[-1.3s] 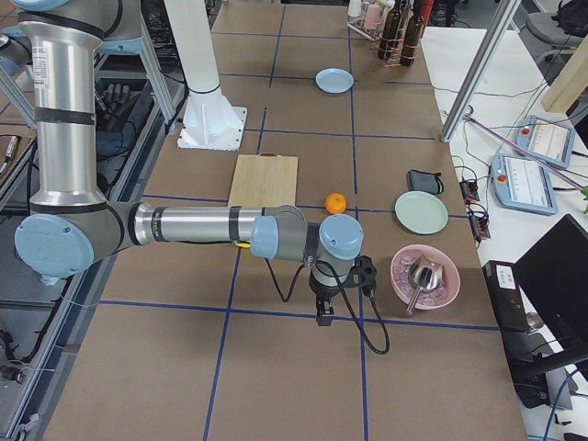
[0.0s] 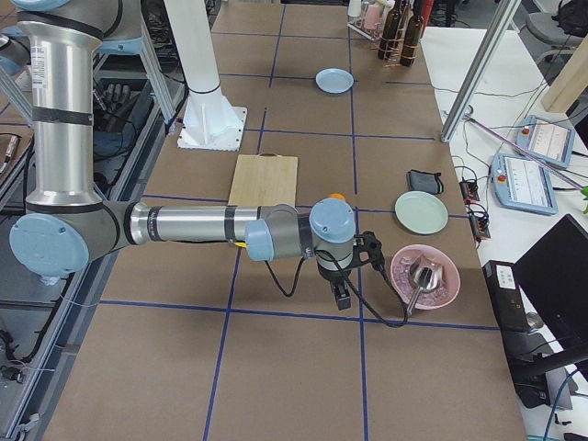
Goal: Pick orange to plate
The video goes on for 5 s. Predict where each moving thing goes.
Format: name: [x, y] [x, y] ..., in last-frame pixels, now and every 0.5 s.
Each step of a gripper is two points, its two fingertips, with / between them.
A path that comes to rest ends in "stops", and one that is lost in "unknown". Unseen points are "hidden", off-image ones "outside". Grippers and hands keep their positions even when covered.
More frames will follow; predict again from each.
light blue plate: [334, 81] [334, 81] [334, 81] [334, 81] [334, 81] [334, 81] [335, 88] [338, 104] [337, 118] [332, 128] [331, 131]
robot's left gripper: outside outside [343, 21]/[336, 26] [333, 55]/[331, 61] [331, 69]/[331, 72] [333, 74]/[333, 76] [334, 75]/[334, 75] [343, 83]/[343, 84] [335, 112]/[335, 112] [330, 119]/[330, 119] [333, 97]/[332, 103]
robot's right gripper: [331, 271]/[341, 303] [336, 253]/[345, 284] [334, 250]/[342, 281] [332, 251]/[340, 283] [331, 252]/[339, 283] [331, 252]/[339, 283] [331, 252]/[339, 284] [330, 253]/[338, 285] [329, 254]/[336, 286] [329, 254]/[337, 285] [332, 234]/[343, 264]

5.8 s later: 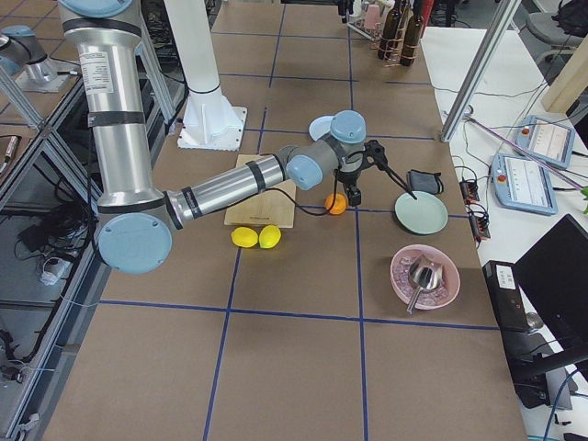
orange: [335, 204] [335, 204] [335, 204] [335, 204] [335, 204] [335, 204] [335, 204] [336, 172] [335, 140] [334, 132] [332, 128]
robot's left gripper: [351, 19]/[345, 27] [336, 2]/[330, 9] outside/[317, 3] stops
robot's right gripper: [341, 182]/[352, 205] [344, 163]/[353, 183] [338, 162]/[346, 180] [337, 172]/[344, 189] [340, 188]/[346, 206] [337, 195]/[344, 212] [334, 200]/[340, 214] [335, 173]/[340, 186] [336, 131]/[338, 142] [335, 123]/[335, 133] [332, 125]/[333, 135]

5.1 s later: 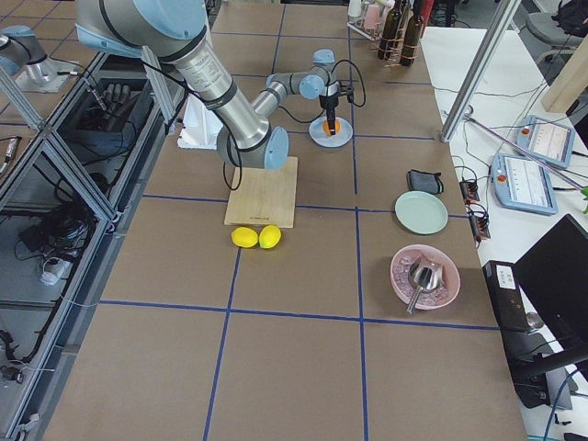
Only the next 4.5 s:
robot's right gripper: [332, 126]/[332, 135] [331, 124]/[331, 135] [349, 114]/[350, 128] [369, 134]/[377, 151] [370, 192]/[385, 213] [329, 262]/[337, 290] [306, 280]/[310, 311] [303, 281]/[308, 312] stops

